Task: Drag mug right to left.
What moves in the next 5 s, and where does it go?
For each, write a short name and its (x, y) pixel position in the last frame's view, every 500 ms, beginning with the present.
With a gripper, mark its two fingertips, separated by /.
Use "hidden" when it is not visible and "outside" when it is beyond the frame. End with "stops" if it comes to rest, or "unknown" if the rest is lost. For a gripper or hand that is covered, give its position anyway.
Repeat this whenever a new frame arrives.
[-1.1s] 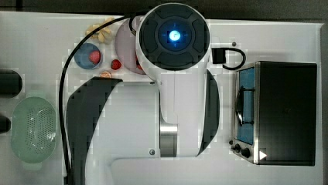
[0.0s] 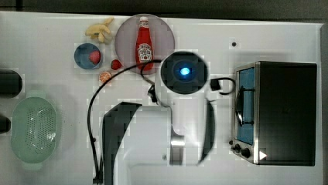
green mug: hidden hidden hidden (178, 117) (177, 117) (174, 118) (162, 119) (147, 117) (134, 117) (120, 118) (112, 115)
gripper: (187, 114)/(161, 99) (184, 120)/(160, 115) (184, 115)/(160, 114) (180, 122)/(159, 121) (168, 123)/(159, 123) (162, 120)/(155, 120) (150, 120)/(144, 120) (135, 116)/(127, 116) (121, 118)/(113, 119) (107, 115)/(100, 115) (100, 114)/(93, 114)

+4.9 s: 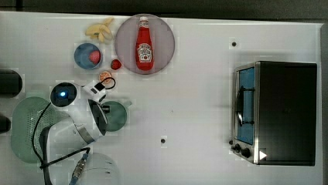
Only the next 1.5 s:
green mug: (113, 115) (104, 114) (94, 113) (91, 113)
gripper: (101, 113)/(93, 113) (91, 113)/(83, 113) (79, 112)/(71, 112) (84, 119)/(69, 118)

